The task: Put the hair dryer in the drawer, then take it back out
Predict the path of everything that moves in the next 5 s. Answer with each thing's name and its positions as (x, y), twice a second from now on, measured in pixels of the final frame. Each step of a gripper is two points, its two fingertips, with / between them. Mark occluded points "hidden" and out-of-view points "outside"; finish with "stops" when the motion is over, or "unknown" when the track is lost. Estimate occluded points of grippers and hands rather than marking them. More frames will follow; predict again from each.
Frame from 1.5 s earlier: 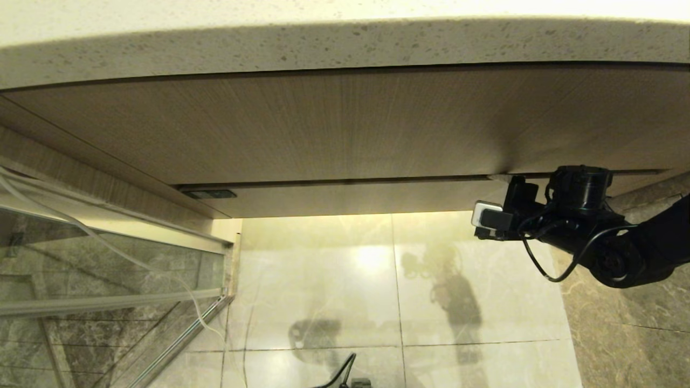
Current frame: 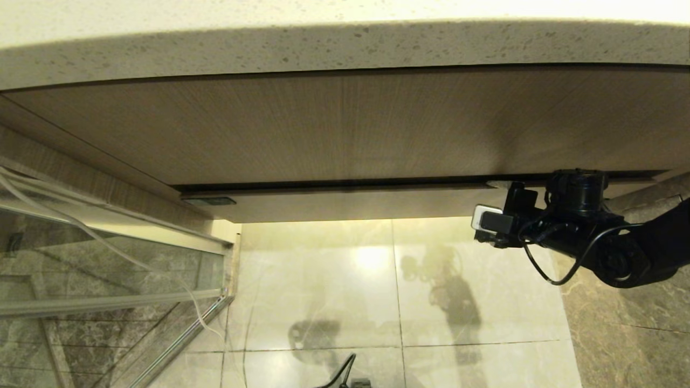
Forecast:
wooden drawer: (408, 162) (409, 173) (411, 184) (410, 181) (408, 167) stops
robot's right gripper: (476, 244)/(483, 198) (483, 258)/(487, 210) (505, 244)/(510, 190) (603, 278)/(600, 198) (613, 284)/(609, 206) (577, 282)/(581, 213) (534, 263)/(545, 203) (512, 271)/(520, 215) (494, 256)/(505, 203) (486, 246)/(498, 195) (480, 239)/(493, 190)

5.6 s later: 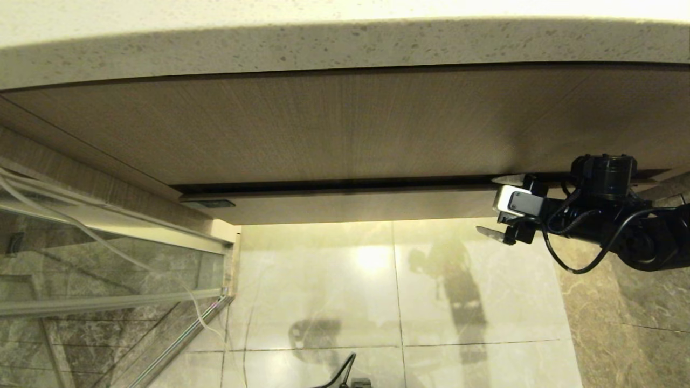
wooden drawer: (408, 164) (408, 164) (408, 164) (409, 174) (411, 186) (413, 200) (415, 219) (417, 241) (419, 265) (420, 277) (420, 278)
white hair dryer: hidden hidden hidden hidden hidden (534, 192) (538, 209) (543, 230) (549, 256) (552, 269) (552, 271)
robot's right gripper: (476, 227)/(490, 179) (475, 230)/(488, 183) (477, 234)/(490, 187) (479, 239)/(492, 192) (503, 257)/(507, 205) (586, 314)/(568, 242) (636, 298)/(646, 229) (669, 282)/outside (675, 261)/outside (665, 279)/outside (668, 320)/outside

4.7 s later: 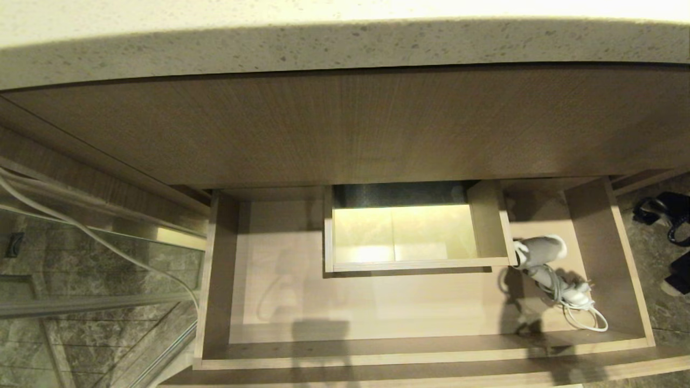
robot's right gripper: (670, 291)/outside (656, 322)/outside (579, 289)/(636, 272) (539, 273)/(589, 263) (549, 289)/(600, 280) (544, 295)/(593, 287) (538, 300)/(584, 293) (529, 295)/(573, 288) (527, 297)/(570, 290) (526, 292)/(569, 284) (534, 290)/(559, 285)

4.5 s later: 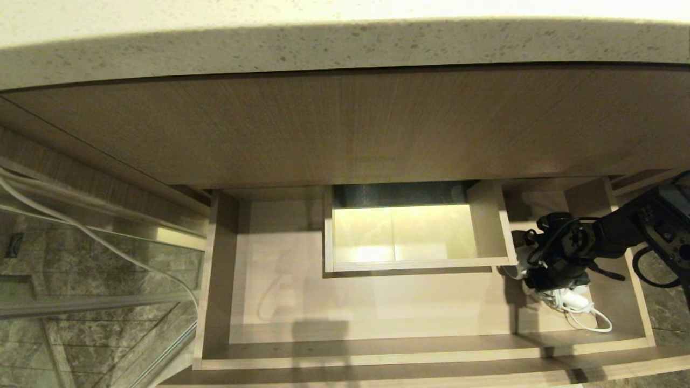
white hair dryer: (550, 275) (549, 270) (548, 265) (548, 259) (553, 255) (558, 252) (559, 250) (548, 258) stops
robot's right gripper: (526, 292)/(568, 284) (534, 290)/(559, 285) (535, 287)/(558, 282) (540, 277)/(559, 273) (546, 270)/(565, 266) (550, 266)/(568, 261) (555, 260)/(572, 256) (569, 255)/(570, 255) (567, 270)/(569, 270) (559, 268)/(561, 268) (546, 276)/(569, 267)

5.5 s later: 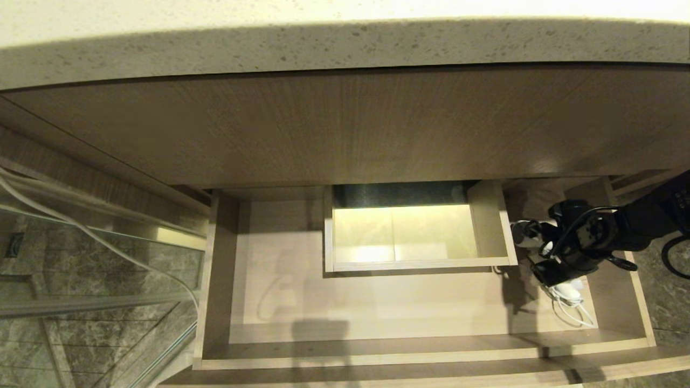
white hair dryer: (548, 258) (547, 257) (545, 256) (545, 255) (544, 253) (544, 251) (544, 247) (548, 243) (555, 240) (566, 241) (583, 245)
robot's right gripper: (534, 285)/(567, 272) (526, 281)/(562, 268) (524, 279)/(561, 267) (523, 281)/(561, 271) (514, 271)/(554, 266) (518, 263)/(541, 260) (524, 254)/(540, 252) (531, 246)/(548, 244) (539, 245)/(557, 242) (549, 238)/(567, 235) (563, 241)/(583, 237)

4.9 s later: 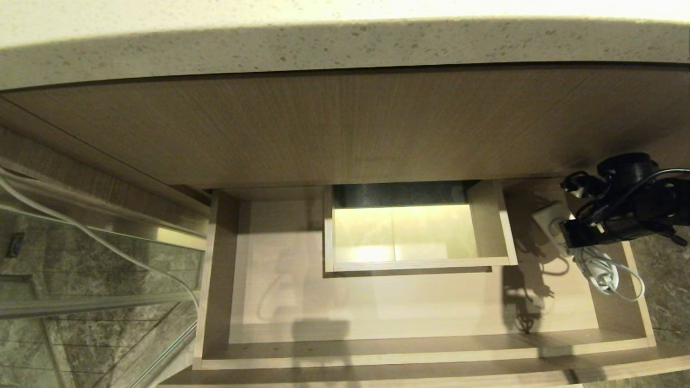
white hair dryer: (577, 241) (598, 254) (624, 266) (661, 279) (586, 294) (550, 302) (543, 305) stops
robot's right gripper: (559, 238)/(578, 235) (579, 256)/(599, 251) (606, 266)/(629, 259) (654, 286)/(681, 278) outside outside outside outside (646, 290)/(647, 289) (620, 294)/(621, 293) (614, 302)/(615, 301)

